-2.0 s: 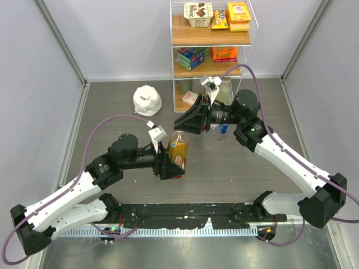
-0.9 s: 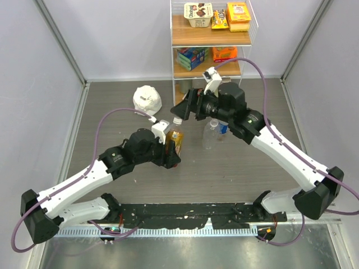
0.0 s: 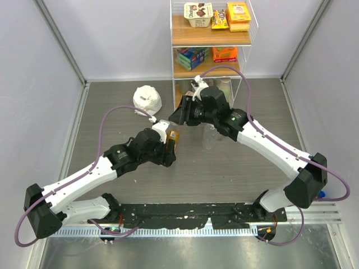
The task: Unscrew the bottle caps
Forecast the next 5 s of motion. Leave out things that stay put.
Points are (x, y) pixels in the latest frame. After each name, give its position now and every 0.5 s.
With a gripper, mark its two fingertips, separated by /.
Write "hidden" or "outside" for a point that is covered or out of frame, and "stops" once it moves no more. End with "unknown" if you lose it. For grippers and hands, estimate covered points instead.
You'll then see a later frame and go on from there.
amber tea bottle with white cap: (171, 143) (171, 143) (175, 146) (179, 151) (178, 151) (175, 150) (171, 145) (171, 145) (171, 145) (171, 144) (173, 147)
robot's left gripper: (162, 152)/(175, 157) (161, 153)/(174, 158) (171, 155)/(181, 161) (182, 160)/(188, 168) (179, 160)/(186, 169) (171, 161)/(181, 167) (163, 155)/(175, 161) (163, 156)/(175, 161) (164, 156)/(176, 160) (163, 155)/(175, 159) (170, 158)/(180, 164)
robot's right gripper: (170, 119)/(178, 119) (169, 120)/(174, 120) (174, 119)/(176, 117) (177, 123)/(177, 120) (178, 123)/(179, 117) (180, 111)/(189, 107) (172, 117)/(189, 115) (171, 121)/(181, 119) (170, 122)/(176, 121) (168, 122)/(174, 121) (171, 124)/(173, 121)

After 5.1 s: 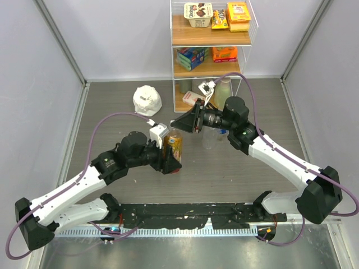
amber tea bottle with white cap: (173, 148) (173, 154) (174, 152) (172, 149) (170, 147) (170, 147) (170, 145) (170, 147) (171, 149) (173, 156) (173, 155)
robot's left gripper: (172, 159)/(181, 165) (174, 161)/(181, 170) (173, 161)/(181, 169) (166, 158)/(176, 165) (163, 157)/(175, 163) (163, 157)/(175, 163) (163, 156)/(175, 162) (163, 156)/(175, 161) (166, 158)/(177, 164) (174, 163)/(181, 173) (175, 162)/(181, 172)
robot's right gripper: (171, 125)/(173, 122) (172, 129)/(172, 125) (172, 116)/(177, 110) (169, 113)/(184, 112) (166, 122)/(178, 121) (167, 123)/(173, 122) (166, 123)/(175, 121) (168, 123)/(174, 122) (168, 125)/(173, 123) (170, 133)/(171, 128) (171, 133)/(171, 126)

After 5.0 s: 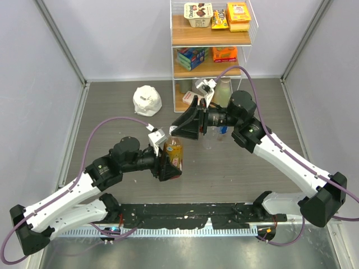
amber tea bottle with white cap: (173, 155) (174, 150) (174, 146) (174, 146) (173, 145) (174, 147) (175, 153) (176, 157) (177, 157) (176, 153) (175, 149)
robot's left gripper: (174, 161)/(181, 171) (170, 161)/(180, 168) (168, 155)/(179, 162) (167, 156)/(178, 162) (166, 156)/(178, 162) (166, 156)/(177, 162) (169, 161)/(179, 168) (175, 166)/(182, 175) (177, 164)/(184, 174) (171, 162)/(181, 170) (167, 160)/(178, 166)
robot's right gripper: (172, 133)/(172, 124) (172, 118)/(183, 111) (171, 121)/(183, 117) (170, 122)/(178, 119) (169, 124)/(178, 121) (170, 124)/(175, 122) (172, 130)/(174, 126) (176, 135)/(175, 130) (178, 132)/(177, 128) (178, 118)/(186, 112) (173, 122)/(187, 118)

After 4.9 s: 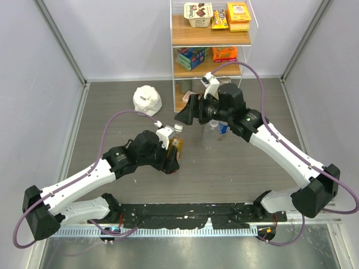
amber tea bottle with white cap: (175, 150) (175, 149) (175, 149) (174, 148) (176, 152) (180, 158) (181, 158) (179, 154) (177, 152) (177, 151) (176, 149)
robot's left gripper: (167, 160)/(178, 166) (167, 160)/(178, 166) (167, 160)/(178, 166) (166, 159)/(178, 165) (171, 161)/(181, 169) (180, 167)/(186, 176) (181, 167)/(186, 177) (178, 164)/(185, 173) (171, 162)/(181, 169) (169, 161)/(180, 167) (168, 160)/(179, 166)
robot's right gripper: (176, 118)/(189, 115) (172, 126)/(183, 123) (172, 127)/(178, 125) (171, 127)/(175, 125) (170, 129)/(174, 125) (174, 133)/(175, 128) (176, 134)/(176, 129) (180, 127)/(185, 115) (176, 119)/(191, 114) (173, 124)/(186, 122) (173, 126)/(183, 125)

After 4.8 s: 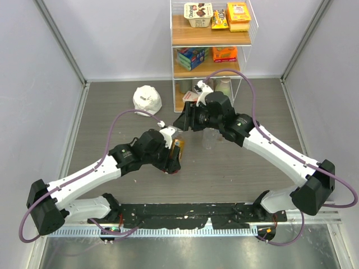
amber tea bottle with white cap: (176, 150) (175, 148) (176, 148) (179, 152) (181, 155) (181, 155) (179, 154) (175, 151) (175, 149) (174, 148) (177, 153)
robot's left gripper: (168, 161)/(179, 167) (167, 159)/(179, 165) (167, 158)/(178, 165) (176, 160)/(184, 168) (180, 163)/(186, 174) (180, 162)/(187, 171) (174, 164)/(183, 173) (168, 160)/(179, 167) (167, 159)/(178, 165) (167, 160)/(178, 165) (174, 161)/(183, 169)
robot's right gripper: (174, 124)/(184, 123) (174, 126)/(178, 125) (172, 125)/(176, 124) (178, 127)/(179, 123) (179, 130)/(179, 126) (180, 126)/(181, 123) (181, 111)/(191, 107) (176, 117)/(191, 117) (173, 126)/(183, 125) (173, 127)/(177, 126) (175, 128)/(178, 125)

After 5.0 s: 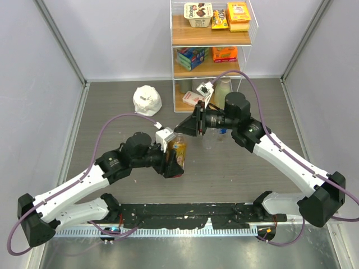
amber tea bottle with white cap: (177, 153) (181, 155) (178, 153) (175, 150) (171, 148) (170, 149) (170, 150) (171, 151) (174, 154) (178, 158) (181, 159)
robot's left gripper: (175, 162)/(183, 170) (181, 164)/(187, 173) (178, 165)/(185, 174) (171, 165)/(181, 172) (164, 159)/(175, 165) (162, 159)/(174, 165) (161, 160)/(173, 166) (161, 160)/(173, 166) (163, 160)/(174, 166) (177, 166)/(184, 175) (183, 168)/(187, 178)
robot's right gripper: (176, 129)/(178, 126) (178, 130)/(178, 126) (180, 123)/(184, 117) (181, 110)/(194, 108) (169, 122)/(185, 120) (168, 125)/(180, 124) (167, 127)/(176, 125) (166, 127)/(174, 126) (165, 128)/(170, 126) (174, 133)/(175, 129) (179, 132)/(178, 128)

